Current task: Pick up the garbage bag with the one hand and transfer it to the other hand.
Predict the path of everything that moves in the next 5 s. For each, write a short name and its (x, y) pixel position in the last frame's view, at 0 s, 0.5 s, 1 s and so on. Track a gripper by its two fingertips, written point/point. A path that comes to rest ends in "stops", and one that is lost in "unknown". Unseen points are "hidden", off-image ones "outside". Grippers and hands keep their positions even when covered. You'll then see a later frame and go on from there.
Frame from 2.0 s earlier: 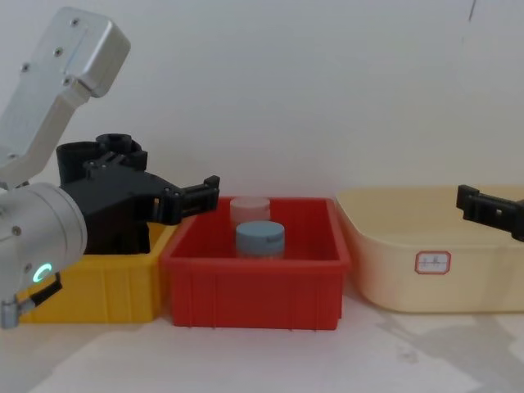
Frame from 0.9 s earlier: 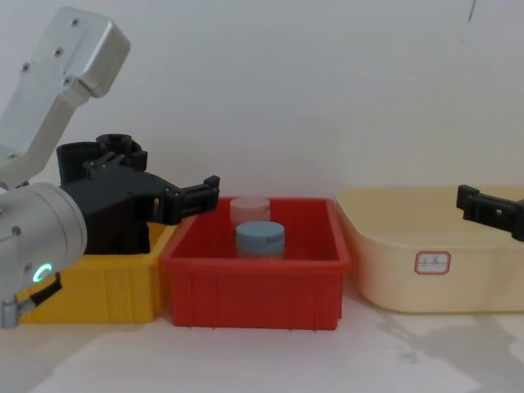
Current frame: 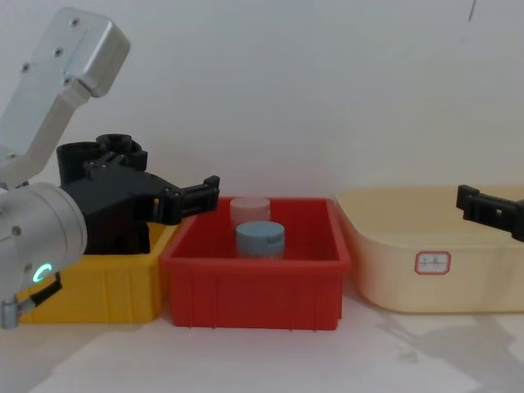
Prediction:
black garbage bag roll: (90, 218) (90, 218) (90, 218) (90, 218) (90, 218) (90, 218) (90, 218) (91, 217) (93, 214) (95, 211) (88, 139)
left gripper: (215, 194)/(142, 160) (215, 194)/(142, 160) (206, 201)/(133, 167) (165, 201)/(88, 170) (127, 192)/(48, 166) (108, 196)/(34, 172) (112, 198)/(40, 175) (119, 195)/(52, 173) (122, 192)/(68, 174) (125, 188)/(84, 174) (115, 119)/(76, 104)

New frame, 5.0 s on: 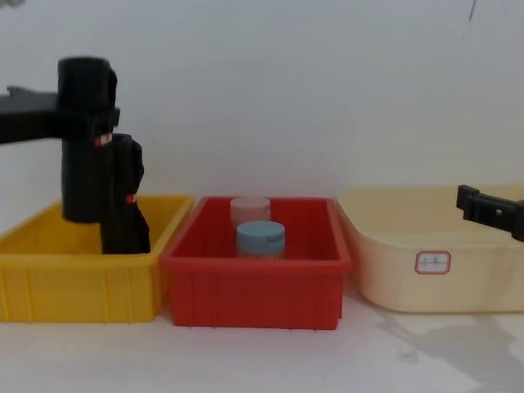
black garbage bag roll: (88, 139) (131, 84) (222, 61) (280, 61) (323, 70) (350, 77) (367, 86) (368, 93) (360, 91) (359, 88) (372, 129)
left gripper: (115, 119)/(76, 104) (154, 58)/(117, 50) (240, 31)/(207, 28) (299, 30)/(268, 29) (345, 39)/(315, 37) (375, 47)/(345, 43) (393, 56)/(363, 51) (397, 61)/(368, 56) (398, 62)/(369, 56) (408, 62)/(359, 54) (402, 55)/(346, 46)
right gripper: (462, 197)/(522, 187) (462, 197)/(522, 187) (441, 184)/(516, 173) (406, 166)/(476, 154) (383, 160)/(450, 147) (365, 157)/(430, 141) (344, 150)/(407, 134) (323, 137)/(385, 123) (325, 131)/(363, 122) (323, 129)/(362, 120) (342, 131)/(379, 124)

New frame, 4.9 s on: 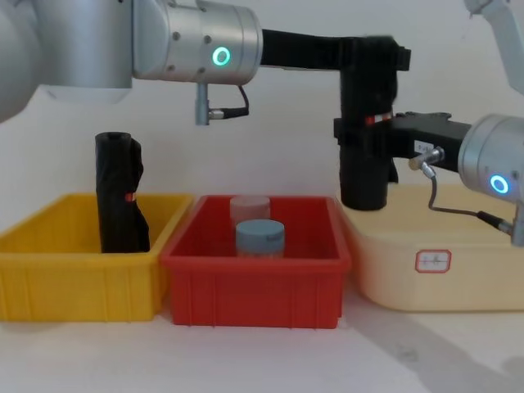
black garbage bag roll: (368, 123) (388, 152) (414, 210) (428, 227) (441, 244) stops
left gripper: (408, 59)/(350, 50) (382, 40)/(327, 30) (365, 5)/(311, 2) (334, 2)/(279, 1) (302, 0)/(247, 0) (285, 13)/(232, 7) (274, 22)/(222, 12) stops
right gripper: (337, 129)/(374, 122) (360, 137)/(400, 131) (389, 119)/(421, 120) (411, 81)/(440, 81) (432, 43)/(459, 43) (429, 38)/(462, 39) (420, 36)/(458, 38) (395, 49)/(437, 48) (360, 77)/(403, 72) (325, 105)/(370, 97) (287, 138)/(332, 125)

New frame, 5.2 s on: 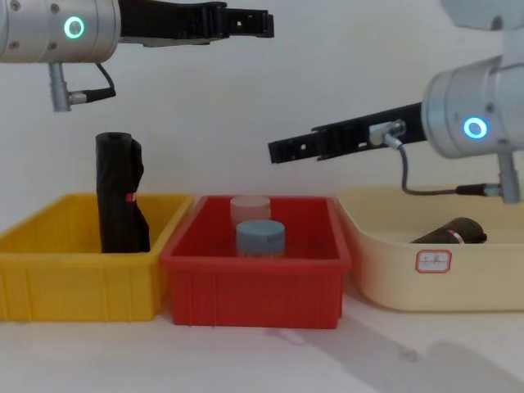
blue-lidded toothpick jar: (260, 259) (260, 259) (260, 259) (260, 259) (259, 259) (255, 259) (251, 256) (252, 243) (253, 229) (267, 190) (302, 154)
right gripper: (271, 153)/(315, 138) (254, 183)/(291, 168) (246, 205)/(278, 190) (236, 218)/(266, 201) (226, 228)/(254, 211) (223, 229)/(249, 213) (222, 226)/(244, 211) (224, 209)/(246, 196) (226, 192)/(248, 181) (244, 148)/(265, 136) (282, 109)/(304, 97)

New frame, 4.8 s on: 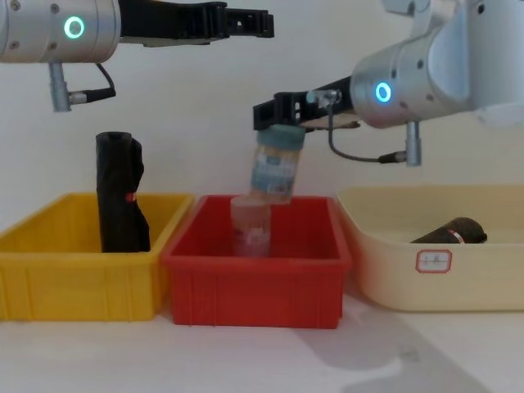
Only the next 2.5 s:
blue-lidded toothpick jar: (277, 163) (339, 141) (374, 231) stops
right gripper: (256, 117)/(278, 105) (321, 97)/(342, 85) (361, 92)/(386, 81) (359, 79)/(393, 74) (352, 70)/(394, 72) (342, 66)/(392, 74)

